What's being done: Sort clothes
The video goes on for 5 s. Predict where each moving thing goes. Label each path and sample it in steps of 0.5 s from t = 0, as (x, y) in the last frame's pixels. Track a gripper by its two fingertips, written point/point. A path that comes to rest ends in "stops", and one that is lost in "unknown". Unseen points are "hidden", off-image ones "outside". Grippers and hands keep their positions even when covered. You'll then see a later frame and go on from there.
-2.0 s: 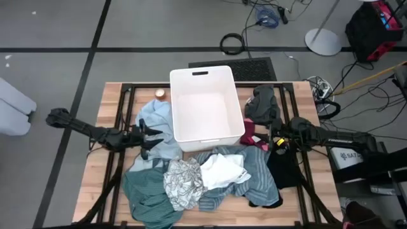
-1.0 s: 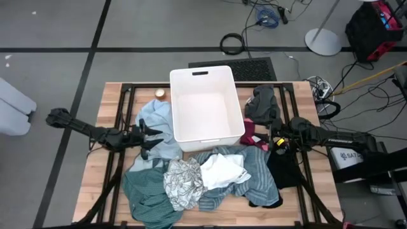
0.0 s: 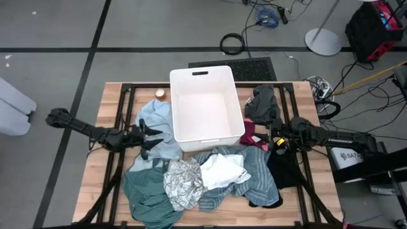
robot's left gripper: (164, 133)/(164, 141) (164, 133)/(164, 141) (164, 133)/(164, 141) (164, 133)/(164, 140) (162, 128)/(162, 135) (159, 124)/(159, 133) (174, 133)/(174, 143) (189, 158)/(188, 168) (198, 170)/(199, 178) (206, 168)/(206, 176) (206, 168)/(204, 175)
robot's right gripper: (251, 132)/(252, 123) (251, 132)/(252, 123) (251, 132)/(252, 123) (251, 132)/(252, 123) (254, 126)/(254, 117) (260, 123)/(257, 115) (250, 131)/(245, 122) (251, 170)/(243, 162) (253, 187)/(247, 178) (247, 183)/(242, 174) (247, 184)/(242, 174)

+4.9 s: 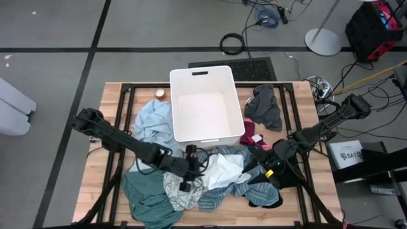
white cloth: (221, 170) (221, 170) (220, 172) (216, 169) (212, 143) (208, 99) (201, 90) (198, 102) (201, 106) stops
robot's left gripper: (206, 167)/(204, 175) (206, 169)/(205, 176) (211, 174)/(210, 174) (216, 170)/(216, 171) (210, 127)/(210, 127) (205, 83)/(205, 84) (196, 75)/(196, 75) (195, 79)/(197, 82) (201, 81)/(205, 88) (212, 121)/(213, 131) (215, 153)/(218, 162)

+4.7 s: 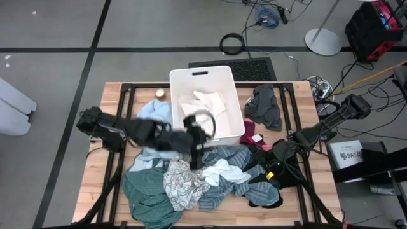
small white garment: (226, 172) (226, 172) (226, 172) (226, 172) (227, 172) (227, 172) (231, 172) (227, 156) (218, 134) (194, 85) (195, 97)
robot's left gripper: (213, 138)/(214, 147) (215, 156)/(217, 164) (213, 162)/(215, 170) (215, 166)/(215, 175) (211, 166)/(211, 174) (212, 168)/(212, 170) (223, 173)/(223, 173) (224, 163)/(224, 163) (215, 124)/(215, 124) (190, 75)/(190, 75) (196, 94)/(196, 94)
robot's right gripper: (247, 183)/(242, 172) (247, 182)/(242, 172) (247, 181)/(242, 171) (246, 180)/(242, 169) (246, 180)/(242, 169) (246, 179)/(242, 168) (243, 173)/(241, 163) stops

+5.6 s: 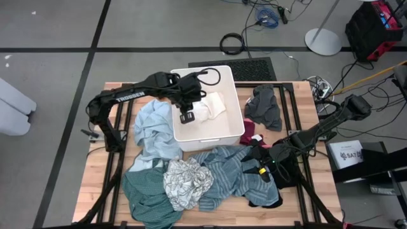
gray and white patterned garment: (187, 183) (187, 183) (187, 183) (187, 183) (186, 183) (186, 183) (188, 182) (194, 182) (196, 184) stops
robot's left gripper: (192, 108)/(192, 108) (193, 102)/(194, 108) (176, 102)/(178, 110) (178, 132)/(179, 140) (182, 149)/(183, 156) (183, 147)/(184, 155) (182, 151)/(183, 158) (187, 167)/(185, 176) (203, 162)/(202, 171) (207, 165)/(205, 176) (206, 171)/(205, 176)
robot's right gripper: (243, 172)/(241, 162) (243, 172)/(241, 162) (239, 172)/(236, 162) (216, 181)/(213, 170) (194, 189)/(191, 178) (189, 191)/(187, 181) (198, 176)/(198, 176) (212, 163)/(212, 163) (209, 163)/(209, 163) (206, 163)/(206, 163) (205, 169)/(205, 168)

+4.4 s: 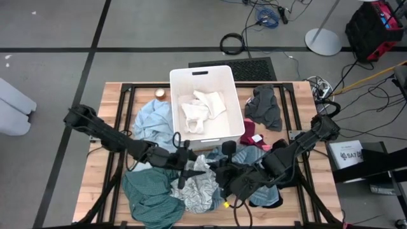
gray and white patterned garment: (196, 184) (196, 186) (196, 187) (196, 184) (196, 183) (195, 182) (196, 180) (197, 178) (199, 177) (201, 175) (202, 174)
robot's left gripper: (206, 162)/(205, 173) (206, 170)/(204, 179) (207, 174)/(207, 174) (205, 161)/(205, 162) (205, 157)/(205, 158) (204, 157)/(204, 158) (205, 165)/(205, 165) (206, 169)/(206, 170) (211, 163)/(211, 164) (210, 156)/(210, 164) (214, 159)/(215, 168)
robot's right gripper: (207, 163)/(207, 163) (204, 164)/(204, 164) (219, 183)/(217, 174) (223, 202)/(220, 192) (213, 204)/(207, 196) (203, 194)/(202, 193) (203, 181)/(203, 181) (210, 161)/(210, 161) (207, 159)/(207, 159) (208, 159)/(208, 159) (204, 163)/(204, 163)

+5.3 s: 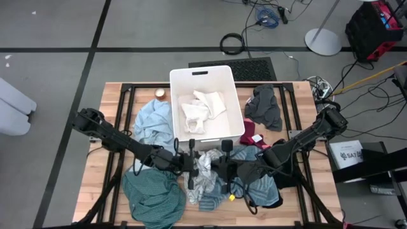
gray and white patterned garment: (202, 175) (202, 176) (205, 169) (190, 132) (185, 107) (194, 101) (203, 96) (200, 108) (199, 115) (199, 119) (200, 122)
robot's left gripper: (215, 161)/(214, 168) (215, 165)/(215, 165) (210, 162)/(210, 163) (183, 121)/(183, 122) (179, 37)/(179, 38) (211, 43)/(212, 43) (209, 72)/(210, 73) (206, 93)/(206, 93) (207, 107)/(208, 109) (205, 119)/(207, 122) (205, 121)/(206, 124)
robot's right gripper: (204, 163)/(204, 163) (208, 170)/(208, 167) (237, 166)/(237, 155) (254, 155)/(255, 146) (255, 148)/(257, 140) stops

